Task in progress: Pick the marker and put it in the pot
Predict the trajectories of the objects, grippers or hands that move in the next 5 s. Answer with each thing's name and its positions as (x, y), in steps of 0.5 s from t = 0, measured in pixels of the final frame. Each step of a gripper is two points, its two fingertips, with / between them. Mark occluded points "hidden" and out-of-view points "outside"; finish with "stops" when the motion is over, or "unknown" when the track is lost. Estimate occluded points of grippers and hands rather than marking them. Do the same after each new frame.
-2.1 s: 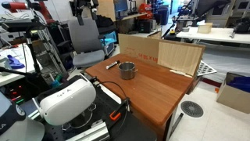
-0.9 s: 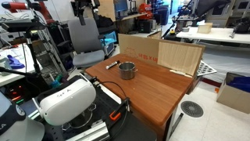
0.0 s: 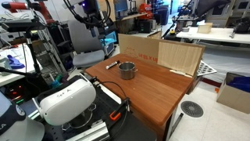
black and white marker: (113, 65) (113, 65) (113, 65) (113, 65) (113, 65) (113, 65) (113, 65) (113, 64) (111, 62) (110, 59) (110, 51)
gripper: (107, 34)/(95, 36) (110, 42)/(99, 42) (113, 48)/(103, 47) (115, 55)/(106, 53) (117, 62)/(108, 59) (119, 65)/(109, 62) (119, 67)/(112, 65) (117, 66)/(115, 65) (117, 66)/(115, 65) (112, 62)/(110, 62) (111, 50)/(109, 50)

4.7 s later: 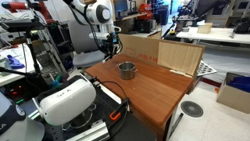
black and white marker: (109, 58) (110, 47) (115, 42) (121, 44) (125, 49) (130, 53) (131, 59) (130, 62) (130, 64) stops
gripper: (111, 59)/(109, 58) (112, 46)/(110, 46) (119, 39)/(116, 39) (127, 42)/(124, 42) (129, 48)/(126, 48) (134, 51)/(131, 51) (136, 58)/(133, 58) (135, 60)/(132, 60) (135, 62)/(131, 61) (137, 61)/(128, 61) (136, 60)/(125, 60)

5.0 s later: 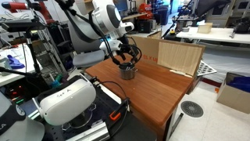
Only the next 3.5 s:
gripper: (136, 60)/(125, 60) (132, 54)/(121, 53) (124, 46)/(113, 45) (116, 43)/(105, 42) stops

